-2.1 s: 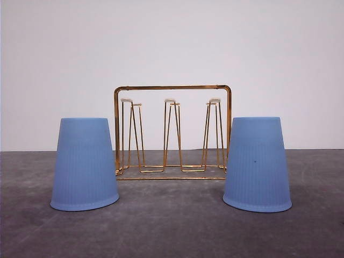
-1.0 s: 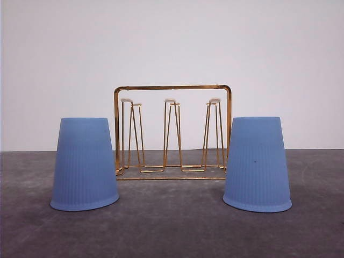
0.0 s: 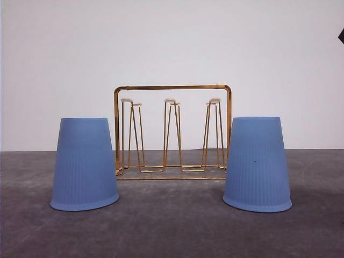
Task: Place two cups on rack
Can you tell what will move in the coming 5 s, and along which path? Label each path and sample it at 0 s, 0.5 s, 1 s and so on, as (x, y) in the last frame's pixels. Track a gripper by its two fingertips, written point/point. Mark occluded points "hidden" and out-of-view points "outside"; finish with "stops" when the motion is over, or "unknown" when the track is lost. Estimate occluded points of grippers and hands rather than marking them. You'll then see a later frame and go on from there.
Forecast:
blue ribbed cup: (84, 164) (84, 164) (84, 164) (85, 164) (85, 162) (86, 144) (93, 81) (106, 37) (123, 88) (127, 118) (127, 126)
robot's left gripper: outside (57, 72)/(82, 53) (92, 149)/(121, 143) (92, 167)/(117, 163) (93, 164)/(116, 161) (92, 153)/(115, 149) (99, 71)/(121, 65) (104, 38)/(125, 32) (123, 98)/(143, 95) (125, 128)/(151, 125) (110, 104)/(133, 97)
robot's right gripper: (342, 33)/outside (342, 32)/outside (337, 26)/outside (335, 22)/outside stops

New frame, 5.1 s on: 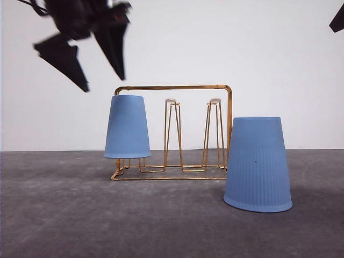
blue ribbed cup: (257, 164) (257, 164) (257, 164) (257, 163) (256, 162) (255, 76) (228, 53) (216, 122) (216, 127) stops
robot's left gripper: (99, 93)/(123, 84) (70, 97)/(95, 85) (19, 116)/(48, 100) (18, 116)/(48, 99) (19, 116)/(49, 98) stops
robot's right gripper: (334, 21)/outside (329, 20)/outside (289, 65)/(315, 81) (238, 134)/(267, 141) (235, 162)/(252, 166) (229, 79)/(247, 87) (207, 54)/(223, 61) (194, 127)/(215, 132) (200, 106)/(226, 113) (222, 101)/(252, 111) (245, 98)/(275, 114)

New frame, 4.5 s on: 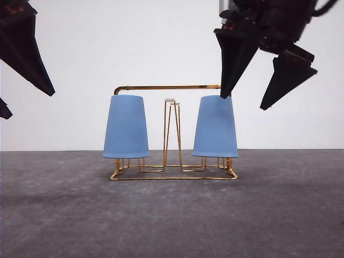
robot's left gripper: (22, 113)/(52, 96) (21, 114)/(51, 97) (36, 105)/(36, 105) (36, 105)/(37, 104) outside outside outside stops
robot's right gripper: (222, 101)/(252, 111) (245, 98)/(275, 114) (286, 82)/(286, 83) (285, 81)/(286, 81) (285, 81)/(286, 81) (285, 81)/(286, 81) (285, 80)/(286, 80) (284, 80)/(285, 80) outside outside outside

